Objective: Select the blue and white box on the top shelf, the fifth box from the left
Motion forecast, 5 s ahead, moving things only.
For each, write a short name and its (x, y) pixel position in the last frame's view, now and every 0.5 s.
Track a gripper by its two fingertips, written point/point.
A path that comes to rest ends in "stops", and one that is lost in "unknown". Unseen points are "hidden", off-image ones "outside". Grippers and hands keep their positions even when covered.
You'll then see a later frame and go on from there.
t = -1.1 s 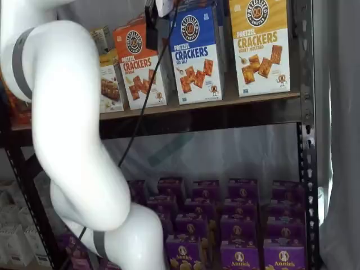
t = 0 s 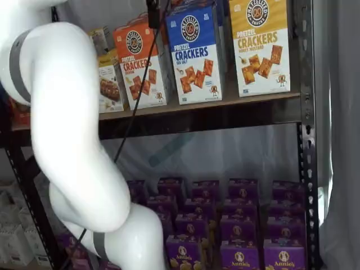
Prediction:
blue and white pretzel cracker box: (196, 55) (196, 55) (196, 55) (196, 55) (196, 55) (195, 55) (195, 56) (195, 56) (190, 56) (185, 63) (180, 72)
robot gripper: (154, 28)/(162, 20) (165, 22)/(172, 15) (176, 19)/(181, 12) (183, 28)/(188, 21) (190, 37)/(193, 30) (189, 42)/(193, 36) (189, 43)/(193, 37) (189, 42)/(193, 37) (184, 41)/(188, 36) (178, 47)/(183, 42) (172, 54)/(178, 49)

